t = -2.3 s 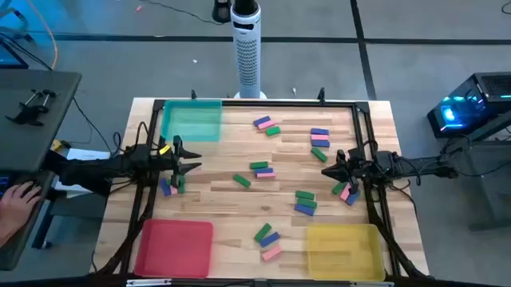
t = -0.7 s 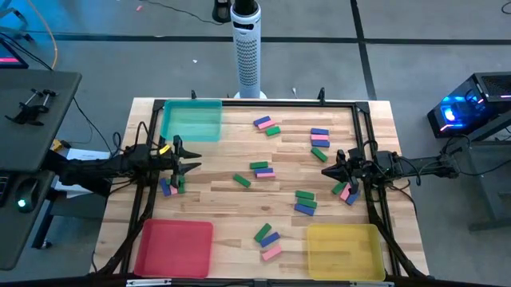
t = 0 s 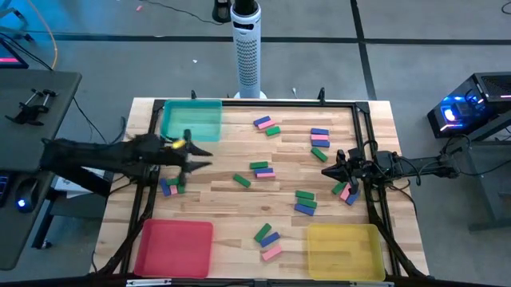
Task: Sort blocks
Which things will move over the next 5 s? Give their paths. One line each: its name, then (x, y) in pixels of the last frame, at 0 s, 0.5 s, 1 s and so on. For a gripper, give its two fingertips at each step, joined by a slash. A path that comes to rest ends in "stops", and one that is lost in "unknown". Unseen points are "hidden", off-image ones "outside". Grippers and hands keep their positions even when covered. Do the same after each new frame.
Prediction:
pink block: (266, 175) (266, 175) (266, 175) (266, 175) (266, 176) (266, 177) (266, 178) (267, 181) (258, 174) (233, 153) (208, 133)
robot's left gripper: (214, 157)/(213, 164) (230, 164)/(231, 171) (263, 174)/(262, 185) (268, 175)/(267, 185) (267, 176)/(267, 182) (268, 179)/(267, 184) (266, 176)/(265, 184) (264, 181)/(264, 186) (263, 167)/(263, 169) (204, 117)/(205, 118) (196, 118)/(199, 121)

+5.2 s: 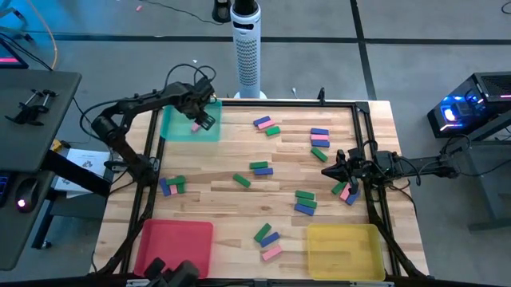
green block: (305, 195) (305, 195) (305, 195) (305, 195) (305, 195) (305, 195) (305, 193) (304, 189) (303, 186) (309, 196) (325, 229)
robot's left gripper: (195, 116)/(200, 120) (212, 96)/(219, 100) (230, 97)/(234, 104) (236, 123)/(238, 131) (243, 114)/(247, 120) (240, 113)/(244, 121) (237, 113)/(241, 121) (237, 113)/(241, 121) (237, 113)/(241, 121) (237, 113)/(241, 121) (239, 118)/(243, 126)
robot's right gripper: (321, 172)/(321, 172) (321, 172)/(321, 172) (321, 172)/(321, 172) (321, 165)/(321, 165) (332, 149)/(332, 149) (316, 175)/(316, 173) (303, 191)/(304, 182) (300, 183)/(302, 175) (302, 189)/(304, 180) (305, 183)/(306, 181) (318, 221)/(318, 217)

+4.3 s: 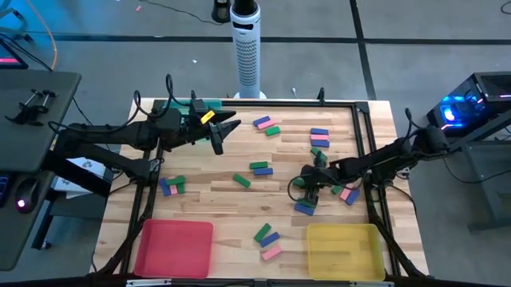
green block: (303, 183) (319, 216) (335, 248) hidden hidden (332, 247) stops
robot's left gripper: (237, 113)/(241, 121) (239, 116)/(242, 124) (239, 118)/(243, 127) (239, 118)/(243, 126) (241, 122)/(243, 131) (244, 148)/(243, 159) (255, 199)/(255, 209) (260, 242)/(263, 251) (258, 241)/(263, 248) (274, 215)/(279, 220) (261, 234)/(266, 241)
robot's right gripper: (305, 186)/(306, 183) (304, 196)/(305, 192) (338, 250)/(338, 246) (335, 254)/(335, 250) (336, 252)/(339, 238) (318, 219)/(325, 206) (323, 209)/(330, 195) (311, 192)/(320, 180) (308, 216)/(314, 202) (321, 215)/(326, 199) (320, 216)/(325, 201)

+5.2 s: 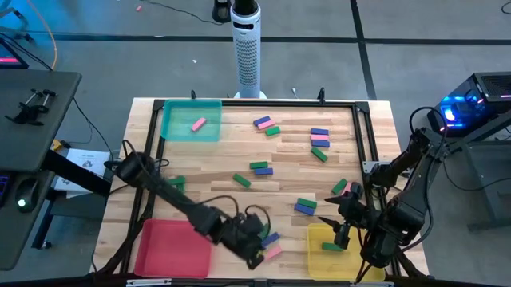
green block: (263, 232) hidden hidden hidden (248, 203) stops
robot's left gripper: (261, 240)/(265, 248) (278, 235)/(281, 245) (274, 231)/(276, 239) (275, 234)/(276, 242) (272, 233)/(274, 241) (266, 234)/(267, 235) (194, 265)/(194, 267) (178, 263)/(182, 267) (177, 227)/(185, 236) (202, 193)/(209, 202) (178, 190)/(179, 202)
robot's right gripper: (319, 216)/(325, 200) (319, 215)/(324, 200) (319, 216)/(324, 200) (319, 216)/(324, 200) (318, 217)/(324, 201) (318, 217)/(324, 201) (318, 216)/(324, 200) (318, 217)/(323, 202) (311, 234)/(314, 217) (280, 259)/(276, 242) (261, 247)/(258, 232)

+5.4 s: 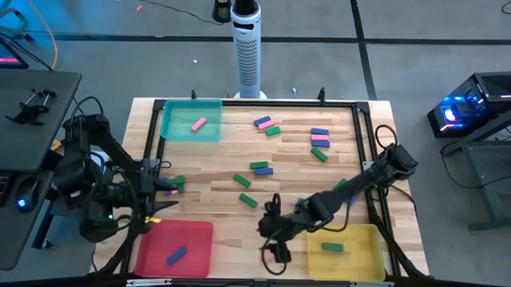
pink block: (271, 253) hidden hidden (208, 197) (205, 188) (205, 186) (210, 186) (213, 144) (209, 110) (194, 117) (188, 119)
robot's left gripper: (179, 189)/(180, 200) (184, 179)/(186, 189) (187, 184)/(188, 194) (206, 203)/(203, 214) (216, 185)/(209, 205) (221, 188)/(213, 205) (220, 192)/(218, 197) (214, 148)/(216, 151) (204, 116)/(206, 118) (193, 122)/(196, 124) (183, 119)/(186, 122)
robot's right gripper: (262, 250)/(259, 234) (272, 257)/(268, 243) (266, 242)/(266, 239) (213, 201)/(214, 197) (206, 187)/(207, 183) (206, 186)/(207, 183) (208, 190)/(210, 181) (256, 156)/(262, 145) (292, 140)/(297, 130) (311, 135)/(316, 124) (304, 128)/(310, 119)

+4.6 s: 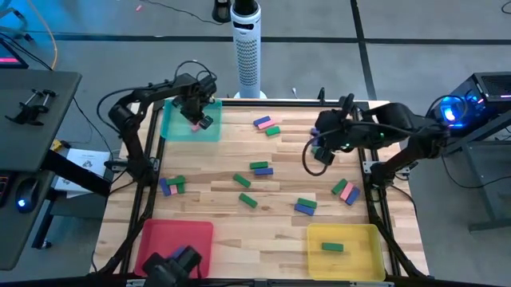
robot's left gripper: (190, 121)/(192, 123) (182, 119)/(186, 122) (188, 118)/(193, 122) (199, 107)/(204, 110) (208, 113)/(212, 118) (208, 113)/(212, 118) (209, 113)/(213, 118) (210, 115)/(214, 120) (210, 114)/(214, 120) (213, 111)/(217, 117) (213, 111)/(217, 117)
robot's right gripper: (312, 132)/(317, 122) (303, 128)/(309, 118) (300, 127)/(306, 118) (294, 155)/(297, 146) (331, 186)/(330, 176) (335, 192)/(331, 181) (335, 192)/(332, 183) (311, 195)/(311, 193) (331, 265)/(331, 263) (330, 262)/(330, 258) (333, 253)/(333, 246)

